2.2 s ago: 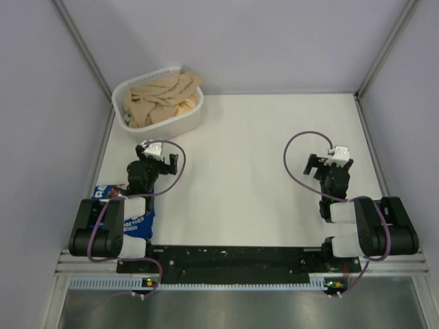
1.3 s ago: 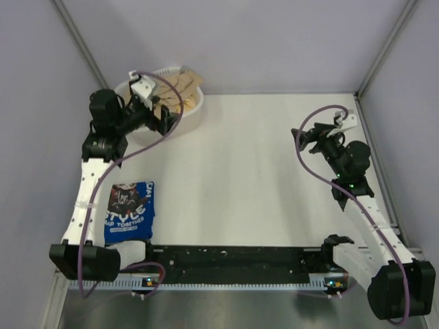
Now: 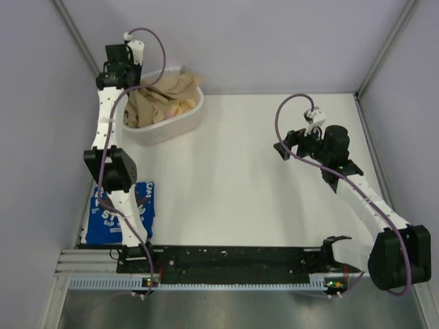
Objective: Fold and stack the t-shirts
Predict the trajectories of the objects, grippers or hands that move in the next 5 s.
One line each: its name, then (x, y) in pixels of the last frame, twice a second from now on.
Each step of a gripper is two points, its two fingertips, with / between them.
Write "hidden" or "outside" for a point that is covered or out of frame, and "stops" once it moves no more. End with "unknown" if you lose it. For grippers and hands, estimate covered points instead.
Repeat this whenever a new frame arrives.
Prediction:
tan t-shirt: (158, 98) (171, 123) (211, 176) (231, 186) (231, 186) (233, 187) (248, 174) (267, 140) (263, 151) (252, 173) (245, 182)
robot's left gripper: (134, 82)/(134, 82) (115, 40)/(115, 40) (218, 118)/(219, 118) (199, 114)/(214, 125) (153, 137)/(172, 148) (188, 189)/(199, 204) (205, 196)/(207, 199) (183, 119)/(183, 119) (152, 109)/(152, 109) (177, 115)/(188, 130) (197, 170)/(202, 189)
robot's right gripper: (274, 145)/(292, 138) (260, 147)/(275, 135) (262, 149)/(278, 138) (241, 177)/(253, 162) (231, 197)/(232, 196) (250, 154)/(251, 153) (283, 136)/(283, 136) (320, 94)/(320, 94) (354, 103)/(354, 103) (285, 121)/(307, 118) (312, 161)/(337, 169)

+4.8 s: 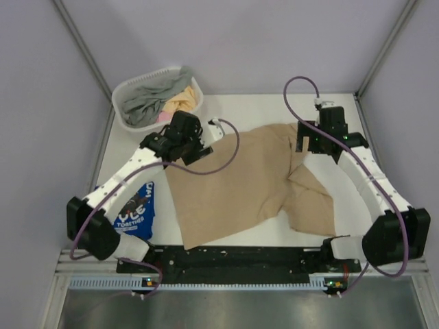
tan t-shirt: (245, 182) (245, 182) (246, 178) (258, 152) (279, 133) (289, 149) (278, 112) (286, 128) (268, 160) (268, 159) (269, 156)
robot's left gripper: (185, 137)/(194, 154) (195, 219)/(193, 240) (190, 222)/(190, 222) (182, 140)/(182, 140) (141, 89)/(141, 89) (164, 95)/(164, 95) (182, 66)/(182, 66) (197, 146)/(198, 147) (195, 199)/(194, 218) (186, 195)/(187, 205) (185, 193)/(185, 193)
robot's right gripper: (299, 146)/(325, 147) (318, 195)/(338, 212) (322, 201)/(322, 201) (343, 128)/(343, 128) (425, 90)/(426, 90) (386, 76)/(386, 76) (395, 39)/(396, 40) (347, 159)/(347, 159) (321, 189)/(321, 189) (327, 185)/(327, 185) (344, 175)/(345, 175)

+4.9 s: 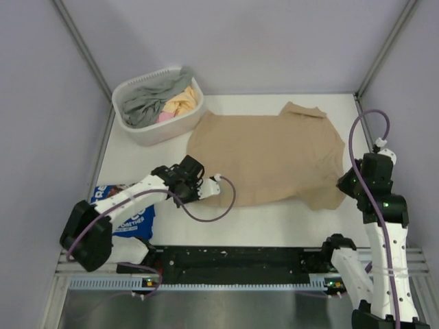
tan t-shirt: (269, 158) (271, 149) (271, 149) (271, 148) (271, 147) (271, 147) (272, 148) (273, 166) (269, 182) stops
robot's left gripper: (185, 200)/(185, 200) (190, 156)/(190, 156) (194, 150)/(194, 150) (189, 151)/(189, 151) (185, 135)/(192, 147) (189, 164)/(192, 177) (191, 166)/(191, 166) (183, 182)/(183, 182) (174, 210)/(177, 222) (178, 187)/(184, 197) (182, 193)/(182, 194)
robot's right gripper: (342, 179)/(342, 180) (335, 152)/(335, 153) (335, 149)/(335, 149) (337, 146)/(337, 146) (354, 142)/(371, 157) (347, 177)/(353, 188) (351, 181)/(351, 181) (364, 196)/(364, 196) (363, 198)/(367, 218) (315, 170)/(331, 177) (285, 178)/(304, 167)

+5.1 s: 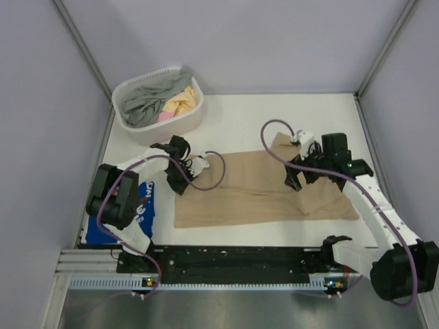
tan t-shirt: (268, 185) (268, 185) (268, 185) (268, 185) (268, 185) (267, 185) (265, 186) (263, 192) (266, 195) stops
robot's left gripper: (182, 194)/(182, 194) (182, 193)/(182, 193) (182, 193)/(182, 193) (177, 185)/(183, 194) (180, 145)/(187, 153) (190, 150)/(197, 158) (193, 157)/(193, 157) (190, 169)/(190, 169) (181, 199)/(182, 210) (185, 177)/(190, 186) (184, 182)/(186, 186)
robot's right gripper: (286, 182)/(302, 168) (302, 210)/(308, 199) (303, 209)/(304, 207) (294, 193)/(303, 180) (306, 132)/(319, 131) (305, 143)/(312, 144) (312, 146)/(312, 146) (334, 163)/(334, 163) (333, 198)/(342, 190) (296, 158)/(303, 156) (290, 184)/(291, 184)

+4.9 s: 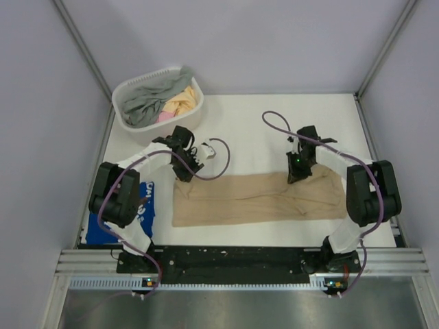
tan t-shirt: (267, 197) (264, 203) (264, 203) (264, 203) (264, 202) (266, 201) (266, 202) (265, 202) (265, 202) (239, 194) (235, 192)
robot's left gripper: (187, 178)/(189, 181) (168, 189)/(172, 196) (172, 186)/(176, 198) (176, 190)/(177, 204) (173, 197)/(173, 197) (177, 182)/(177, 182) (175, 203)/(175, 203) (175, 191)/(178, 202) (181, 181)/(184, 185) (160, 175)/(160, 175) (154, 174)/(154, 174)
robot's right gripper: (289, 182)/(290, 182) (294, 189)/(295, 189) (294, 190)/(302, 191) (295, 183)/(304, 185) (298, 186)/(298, 186) (305, 170)/(305, 170) (305, 186)/(305, 186) (302, 178)/(320, 182) (328, 170)/(331, 171) (315, 151)/(315, 151) (305, 159)/(317, 165)

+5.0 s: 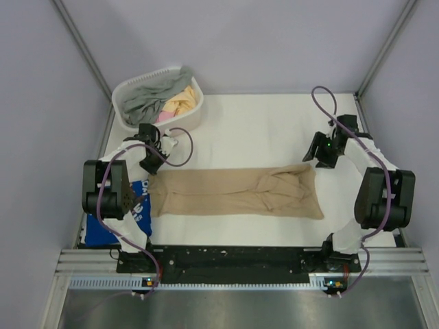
tan t-shirt: (235, 192) (235, 187) (235, 179) stops
robot's left gripper: (154, 174)/(154, 174) (154, 172)/(154, 172) (148, 163)/(156, 169) (186, 142)/(194, 152) (254, 153)/(259, 162) (262, 160)/(265, 165) (265, 166)/(265, 166) (266, 166)/(266, 166) (262, 173)/(262, 173) (261, 174)/(261, 174) (258, 178)/(259, 181)
robot's right gripper: (304, 161)/(315, 166) (299, 155)/(299, 155) (300, 150)/(309, 152) (305, 164)/(314, 167) (299, 167)/(304, 169) (297, 171)/(299, 172) (300, 173)/(300, 173) (298, 180)/(303, 182) (294, 181)/(297, 182) (295, 181)/(296, 181) (296, 188)/(297, 188)

